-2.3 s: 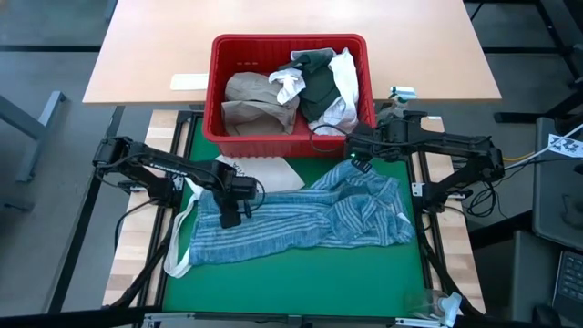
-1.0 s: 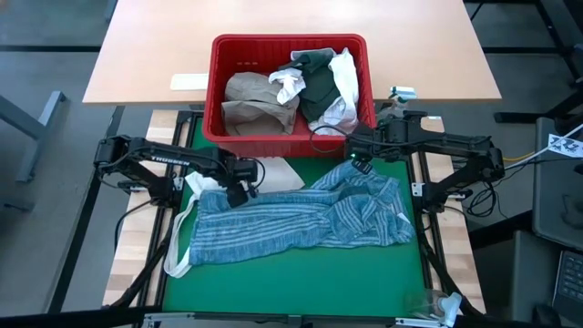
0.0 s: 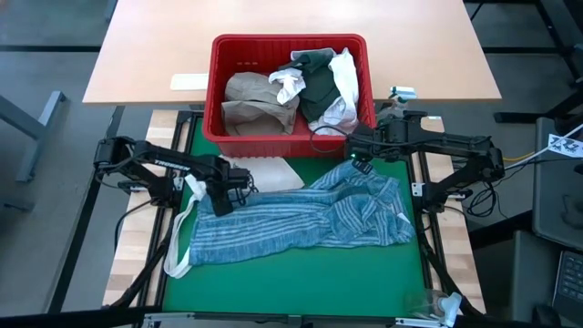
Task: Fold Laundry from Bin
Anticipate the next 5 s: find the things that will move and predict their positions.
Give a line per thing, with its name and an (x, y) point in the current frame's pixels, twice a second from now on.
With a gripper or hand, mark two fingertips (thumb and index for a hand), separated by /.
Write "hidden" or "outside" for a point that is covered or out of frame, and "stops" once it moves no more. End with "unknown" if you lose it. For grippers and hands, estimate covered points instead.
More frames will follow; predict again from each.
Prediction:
blue striped pants: (308, 219) (308, 219) (307, 222) (307, 226) (309, 229) stops
robot's left gripper: (218, 195)/(220, 199) (215, 190)/(215, 190) (216, 202)/(216, 203) (213, 226)/(213, 226) (212, 243)/(212, 243) (212, 242)/(212, 243) (207, 242)/(209, 248) (209, 245)/(210, 251) (229, 232)/(231, 238) (241, 229)/(243, 234) (243, 230)/(245, 235)
robot's right gripper: (373, 140)/(373, 140) (373, 151)/(373, 151) (371, 192)/(371, 192) (370, 244)/(370, 244) (382, 263)/(382, 263) (382, 263)/(382, 263) (382, 267)/(385, 260) (367, 264)/(369, 256) (329, 238)/(331, 231) (309, 232)/(310, 224) (308, 234)/(309, 231)

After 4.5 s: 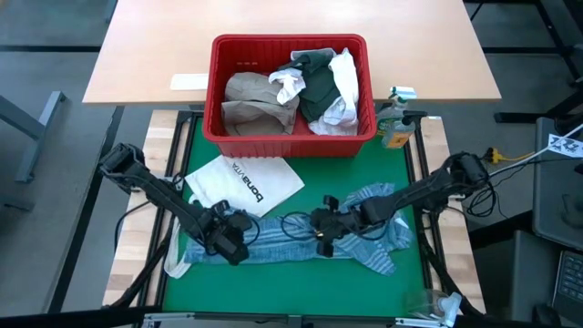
passerby's hand: outside outside outside outside outside outside outside (63, 62)/(70, 67) (50, 177)/(61, 180) (77, 211)/(87, 210) outside
robot's left gripper: (241, 229)/(243, 234) (243, 230)/(245, 235) (240, 246)/(242, 251) (233, 252)/(234, 257) (239, 218)/(241, 223) (242, 203)/(245, 214) (247, 204)/(248, 213) (248, 211)/(249, 218) (241, 215)/(241, 221) (236, 215)/(236, 215) (217, 178)/(217, 178)
robot's right gripper: (309, 232)/(310, 224) (308, 234)/(309, 231) (317, 248)/(316, 247) (334, 243)/(334, 243) (334, 243)/(334, 243) (334, 243)/(334, 243) (334, 243)/(334, 243) (334, 243)/(334, 243) (334, 243)/(334, 243) (333, 241)/(333, 241) (316, 199)/(316, 198)

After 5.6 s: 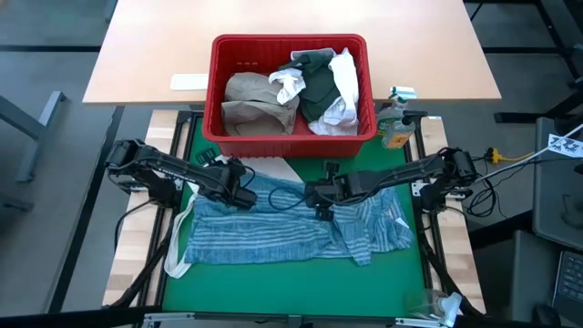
robot's left gripper: (220, 166)/(220, 166) (214, 206)/(214, 206) (213, 245)/(213, 245) (216, 257)/(216, 257) (216, 257)/(217, 259) (218, 251)/(220, 261) (235, 243)/(238, 252) stops
robot's right gripper: (317, 188)/(317, 187) (320, 219)/(320, 219) (322, 242)/(322, 241) (325, 250)/(325, 250) (325, 250)/(325, 249) (328, 254)/(325, 245) (352, 245)/(350, 235) (371, 256)/(368, 246) (370, 269)/(367, 259) (372, 267)/(370, 259) (375, 269)/(375, 268)

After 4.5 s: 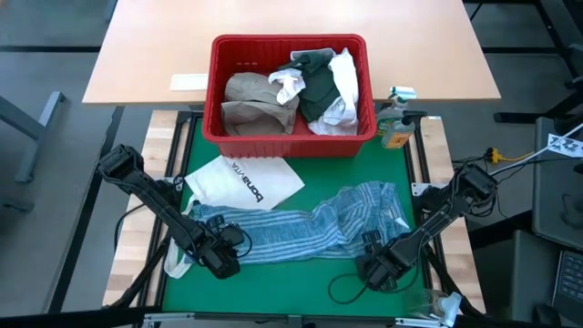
passerby's hand: outside outside outside outside outside (67, 204)/(76, 216) (93, 116)/(97, 126) (83, 3)/(87, 8) outside outside outside
robot's left gripper: (235, 242)/(238, 251) (235, 242)/(238, 251) (235, 242)/(238, 251) (236, 242)/(239, 251) (287, 228)/(289, 238) (324, 223)/(326, 233) (350, 239)/(351, 250) (352, 242)/(352, 252) (350, 255)/(350, 255) (337, 250)/(337, 250) (333, 251)/(333, 251)
robot's right gripper: (372, 267)/(370, 258) (374, 269)/(374, 268) (379, 282)/(379, 282) (383, 281)/(383, 281) (382, 281)/(382, 280) (381, 281)/(381, 280) (381, 281)/(381, 280) (381, 281)/(381, 280) (387, 282)/(386, 282) (393, 285)/(393, 285) (396, 289)/(396, 289)

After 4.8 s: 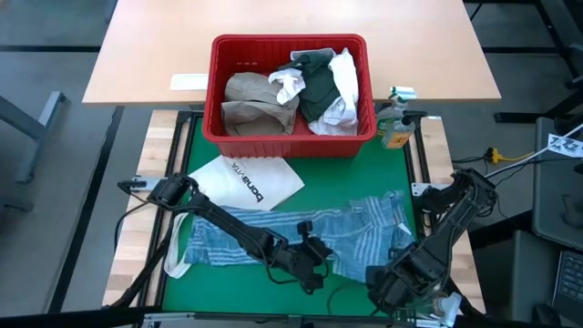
robot's left gripper: (332, 252)/(332, 252) (329, 249)/(329, 249) (319, 245)/(319, 245) (320, 237)/(321, 242) (330, 231)/(333, 240) (326, 233)/(328, 241) (323, 230)/(324, 236) (321, 231)/(322, 236) (321, 231)/(322, 236) (307, 225)/(307, 231) (267, 230)/(268, 236)
robot's right gripper: (398, 298)/(398, 297) (379, 255)/(379, 255) (373, 217)/(373, 217) (371, 206)/(371, 206) (368, 205)/(369, 197) (371, 217)/(371, 209) (350, 248)/(347, 239) (343, 244)/(341, 236) (340, 235)/(340, 235) (325, 215)/(325, 215) (316, 214)/(316, 214)

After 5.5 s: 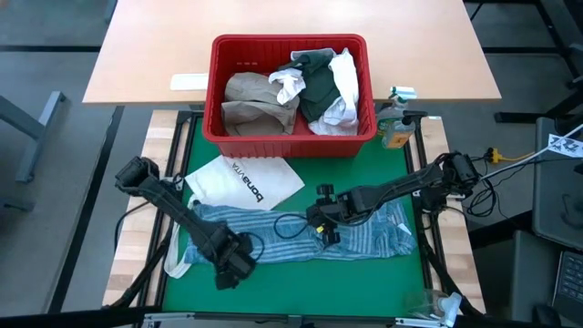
blue striped pants: (302, 231) (302, 231) (302, 231) (302, 231) (302, 231) (303, 231) (311, 231) (323, 230) (337, 229) (355, 229) (360, 232)
robot's left gripper: (223, 257)/(224, 263) (202, 253)/(205, 258) (208, 252)/(212, 264) (216, 253)/(216, 268) (213, 249)/(213, 263) (213, 256)/(213, 257) (211, 249)/(211, 249) (242, 233)/(242, 233) (306, 230)/(306, 230) (355, 238)/(355, 238) (382, 237)/(382, 239)
robot's right gripper: (316, 219)/(315, 211) (308, 219)/(307, 208) (308, 220)/(307, 209) (308, 221)/(307, 211) (308, 223)/(307, 212) (309, 223)/(308, 212) (327, 231)/(325, 220) (344, 246)/(341, 235) (357, 241)/(355, 229) (370, 229)/(369, 216) (370, 216)/(370, 204)

